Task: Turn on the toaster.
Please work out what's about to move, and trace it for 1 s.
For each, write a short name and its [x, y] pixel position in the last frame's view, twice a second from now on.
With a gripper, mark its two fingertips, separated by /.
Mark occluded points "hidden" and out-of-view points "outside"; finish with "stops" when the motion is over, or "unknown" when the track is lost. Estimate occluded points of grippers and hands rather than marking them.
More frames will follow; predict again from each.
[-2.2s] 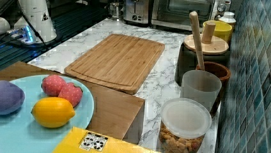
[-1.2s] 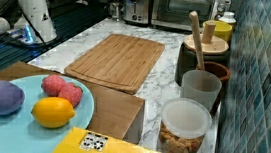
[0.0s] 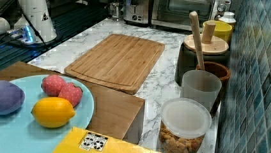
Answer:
toaster lever: [135, 5] [135, 7] [135, 10]
robot gripper: [133, 4]/[136, 4] [133, 7]/[136, 7] [133, 9]/[136, 10]

